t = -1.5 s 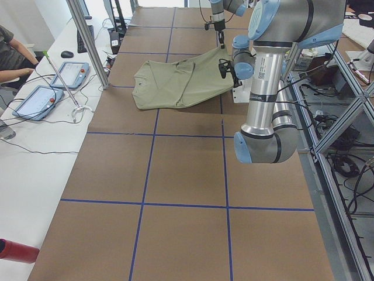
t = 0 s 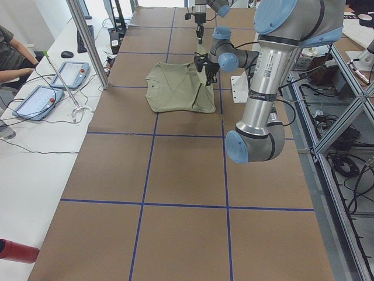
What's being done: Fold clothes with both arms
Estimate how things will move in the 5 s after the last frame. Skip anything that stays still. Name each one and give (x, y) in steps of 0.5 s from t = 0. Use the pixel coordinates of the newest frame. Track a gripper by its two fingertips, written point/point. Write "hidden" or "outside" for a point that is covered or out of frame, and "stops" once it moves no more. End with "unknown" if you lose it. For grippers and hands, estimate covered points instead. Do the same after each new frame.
robot's left gripper: (207, 85)/(207, 85) (191, 86)/(191, 85) (172, 93)/(171, 93) (158, 104)/(158, 104) (156, 107)/(156, 106) (156, 105)/(156, 104) (157, 105)/(156, 103) (159, 109)/(155, 99) (159, 105)/(155, 93) (160, 102)/(156, 90) (160, 101)/(156, 89)
robot's right gripper: (200, 44)/(200, 44) (180, 45)/(180, 44) (168, 47)/(168, 47) (162, 53)/(162, 53) (160, 53)/(161, 52) (160, 53)/(160, 53) (160, 55)/(161, 54) (159, 56)/(163, 52) (170, 58)/(175, 54) (184, 61)/(188, 56) (187, 64)/(190, 59)

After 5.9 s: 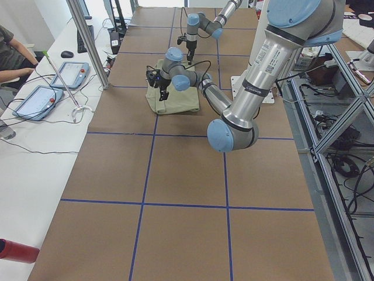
olive green shirt: (174, 88) (176, 85) (187, 78) (197, 73) (202, 70) stops
robot's left gripper: (160, 101)/(156, 89) (160, 99)/(156, 87) (161, 97)/(157, 85) (164, 95)/(160, 83) (167, 94)/(163, 82) (189, 94)/(185, 82) (215, 95)/(210, 85) (215, 96)/(210, 87) (211, 96)/(206, 87) (209, 97)/(204, 87) (207, 96)/(204, 90)
robot's right gripper: (189, 65)/(191, 63) (192, 61)/(193, 61) (210, 56)/(210, 55) (231, 55)/(231, 54) (232, 54)/(232, 50) (214, 49)/(216, 45) (203, 42)/(206, 40) stops

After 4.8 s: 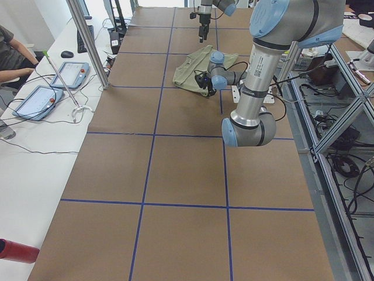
olive green shirt: (202, 71) (201, 71) (199, 73) (191, 78) (184, 83) (178, 83) (172, 84) stops
robot's left gripper: (209, 97)/(204, 88) (203, 94)/(202, 92) (190, 93)/(189, 93) (167, 96)/(166, 95) (147, 95)/(146, 94) (137, 89)/(137, 88) (134, 88)/(134, 85) (128, 90)/(130, 79) (134, 99)/(137, 87) (151, 93)/(154, 81) (155, 94)/(158, 82)
robot's right gripper: (201, 43)/(205, 41) (201, 43)/(204, 41) (199, 41)/(203, 39) (196, 40)/(200, 38) (194, 41)/(198, 39) (193, 42)/(197, 40) (192, 42)/(196, 40) (187, 49)/(191, 46) (187, 59)/(190, 54) (193, 71)/(193, 63) (199, 78)/(198, 69)

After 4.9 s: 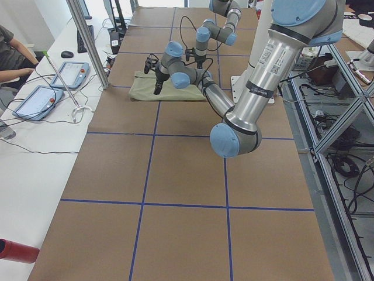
robot's right gripper: (199, 77)/(198, 68) (200, 79)/(199, 70) (201, 79)/(200, 69) (201, 78)/(199, 68) (198, 73)/(197, 64) (197, 65)/(196, 55) (192, 63)/(190, 53) (179, 71)/(177, 62) (170, 76)/(169, 66) (168, 76)/(166, 68) (168, 76)/(167, 72)

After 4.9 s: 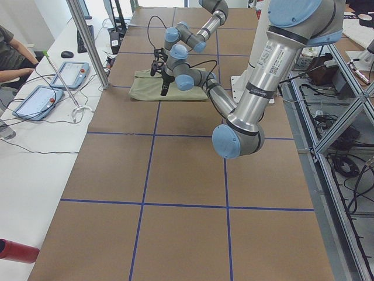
robot's left gripper: (162, 95)/(164, 83) (162, 95)/(164, 83) (162, 95)/(164, 83) (162, 95)/(164, 82) (162, 94)/(165, 82) (162, 93)/(165, 80) (163, 91)/(165, 79) (163, 87)/(166, 75) (163, 85)/(166, 72) stops
robot's right gripper: (168, 76)/(167, 71) (168, 76)/(168, 73) (169, 76)/(168, 74) (168, 76)/(168, 75) (168, 72)/(168, 72) (169, 68)/(169, 68) (169, 67)/(169, 67) (167, 65)/(166, 62) (161, 68)/(159, 60) (156, 73)/(154, 64) (157, 73)/(155, 64)

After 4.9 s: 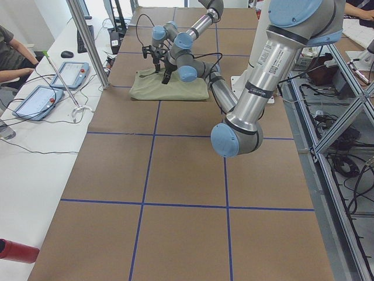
robot's right gripper: (157, 73)/(155, 64) (156, 70)/(154, 61) (154, 65)/(152, 56) (150, 62)/(148, 53) (146, 68)/(145, 60) (146, 75)/(145, 70) (145, 76)/(144, 74) (144, 75)/(144, 75) (140, 70)/(140, 70) (141, 64)/(141, 64) (141, 65)/(140, 59)

